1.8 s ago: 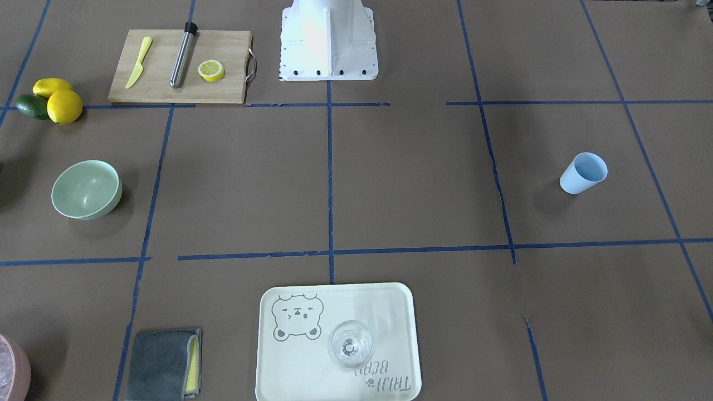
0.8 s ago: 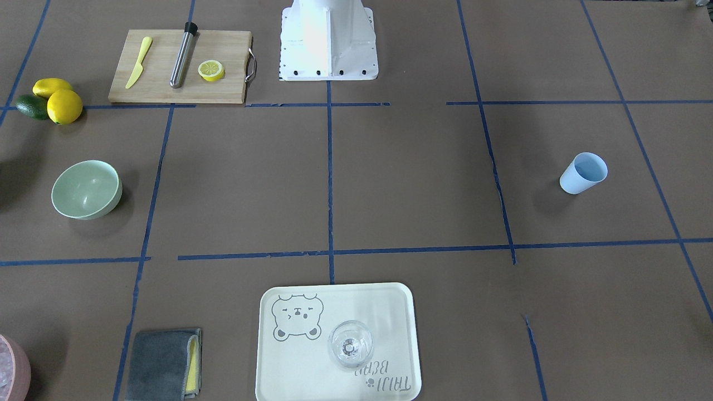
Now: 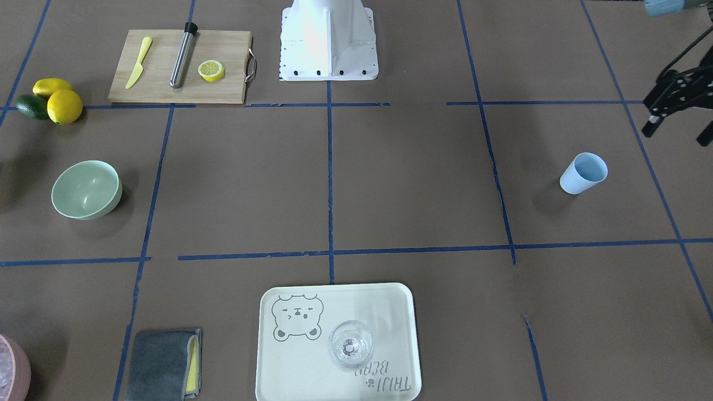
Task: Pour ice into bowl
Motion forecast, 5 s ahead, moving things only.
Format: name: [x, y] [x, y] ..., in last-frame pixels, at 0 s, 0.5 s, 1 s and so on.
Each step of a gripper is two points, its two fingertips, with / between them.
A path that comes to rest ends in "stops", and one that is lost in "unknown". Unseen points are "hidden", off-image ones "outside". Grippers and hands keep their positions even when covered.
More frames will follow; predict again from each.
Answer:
green bowl: [87, 189] [87, 189] [87, 189] [87, 189] [89, 189] [114, 186] [190, 179] [261, 169] [325, 153] [343, 156] [360, 159]
robot's left gripper: [697, 141]/[646, 134] [640, 133]/[596, 130] [637, 127]/[594, 126] [640, 126]/[596, 124] [640, 126]/[597, 124] [644, 125]/[601, 124] [636, 123]/[595, 121] [604, 131]/[568, 132] [594, 150]/[560, 153] [599, 160]/[564, 164] [589, 172]/[555, 177]
robot's right gripper: outside outside [51, 199]/[17, 199] [78, 195]/[44, 195] [73, 196]/[64, 196] [85, 189]/[83, 189] [163, 184]/[162, 184] [252, 174]/[250, 174] [302, 156]/[301, 156] [328, 155]/[327, 155] [340, 160]/[339, 160]

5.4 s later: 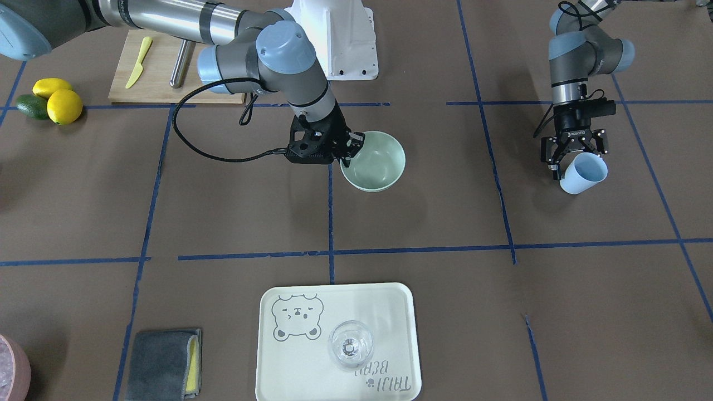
green bowl: [373, 162] [378, 163] [383, 165] [391, 168] [401, 171] [409, 174] stops
light blue cup: [583, 173] [587, 173] [592, 174] [588, 173] [577, 172] [568, 171] [555, 169] [510, 164] [478, 157] [470, 150] [474, 150]
robot's left gripper: [594, 175]/[559, 180] [598, 180]/[569, 185] [605, 182]/[577, 186] [614, 180]/[584, 183] [594, 182]/[564, 182] [585, 182]/[552, 182] [575, 181]/[539, 183] [534, 174]/[500, 178] [493, 163]/[462, 170] [489, 155]/[464, 167] [488, 152]/[476, 167]
robot's right gripper: [347, 164]/[346, 164] [351, 165]/[349, 165] [357, 167]/[355, 167] [373, 175]/[371, 175] [387, 175]/[380, 175] [396, 173]/[366, 173] [354, 175]/[317, 175] [324, 177]/[288, 176] [308, 175]/[272, 175] stops

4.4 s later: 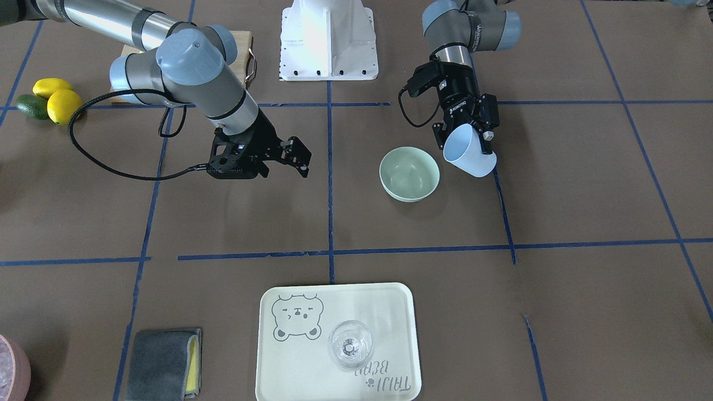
light blue cup: [469, 150] [473, 150] [476, 150] [475, 149] [475, 148] [474, 146] [473, 143] [471, 140] [452, 135] [447, 130] [476, 133]
clear ice cubes: hidden hidden hidden hidden [426, 166] [419, 171] [411, 176] [404, 182] stops
robot's left gripper: [488, 156]/[462, 167] [489, 152]/[475, 167] [485, 151]/[478, 165] [481, 151]/[478, 164] [481, 150]/[480, 163] [481, 148]/[483, 161] [481, 146]/[483, 159] [477, 143]/[477, 155] [458, 143]/[455, 149] [459, 138]/[445, 141] [481, 144]/[456, 146]

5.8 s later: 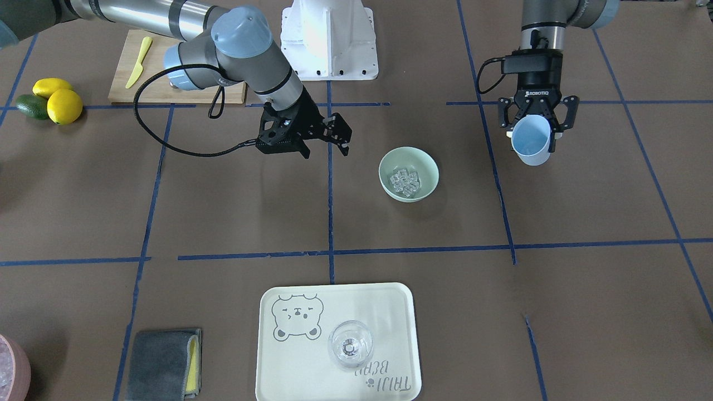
green bowl: [409, 174] [409, 174] [409, 174] [409, 174] [409, 174] [412, 173] [415, 172] [401, 175] [374, 179] [344, 182] [314, 181]
light blue cup: [531, 139] [565, 149] [581, 160] [591, 170] [593, 170] [602, 171] [611, 171] [602, 171] [596, 171] [592, 171] [589, 172]
clear ice cubes: [404, 182] [404, 182] [404, 182] [404, 182] [404, 182] [407, 180] [410, 178] [396, 184] [371, 187] [342, 190] [313, 189]
robot's left gripper: [548, 153]/[515, 152] [586, 165]/[552, 162] [594, 172]/[562, 170] [603, 181]/[576, 182] [603, 180]/[577, 181] [606, 180]/[580, 181] [622, 180]/[594, 183] [613, 179]/[587, 182] [605, 179]/[580, 182] [607, 177]/[576, 181] [609, 174]/[573, 177]
robot's right gripper: [345, 154]/[309, 157] [363, 151]/[328, 153] [379, 151]/[344, 153] [395, 161]/[359, 162] [400, 174]/[365, 173] [387, 177]/[380, 177] [389, 175]/[387, 175] [377, 179]/[375, 179] [355, 187]/[353, 187] [329, 190]/[327, 190] [285, 186]/[283, 186]

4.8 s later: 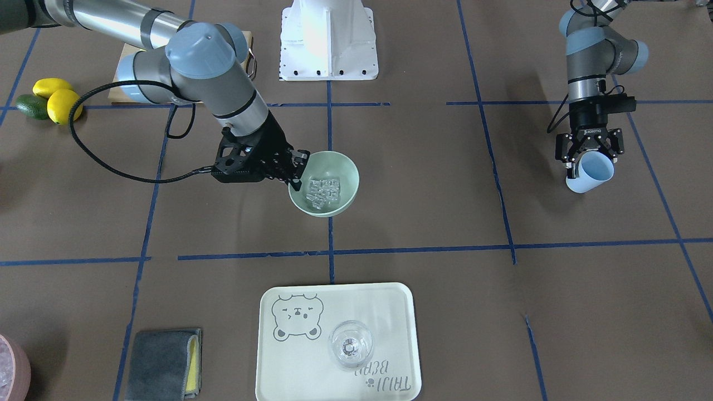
green bowl: [324, 184] [291, 176] [240, 169] [157, 165] [84, 163] [80, 171] [75, 180] [71, 188] stops
clear ice cubes: [323, 192] [292, 184] [244, 177] [164, 172] [94, 169] [90, 178] [85, 187] [81, 195] stops
robot's left gripper: [608, 175]/[573, 179] [619, 167]/[582, 171] [627, 158]/[587, 160] [649, 156]/[602, 158] [689, 161]/[634, 161] [696, 161]/[641, 159] outside/[665, 151] outside/[673, 147] outside/[679, 137] outside/[690, 134] outside/[686, 132]
robot's right gripper: [299, 188]/[297, 188] [271, 183]/[270, 183] [215, 170]/[214, 170] [136, 167]/[134, 167] [63, 171]/[61, 171] [48, 186]/[47, 186] [56, 196]/[43, 197] [55, 191]/[20, 194] [23, 188]/outside outside outside

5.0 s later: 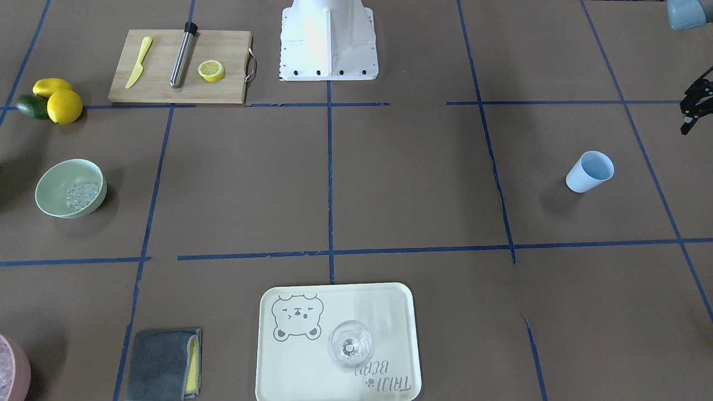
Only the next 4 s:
robot's left gripper: outside/[686, 132] outside outside outside stops

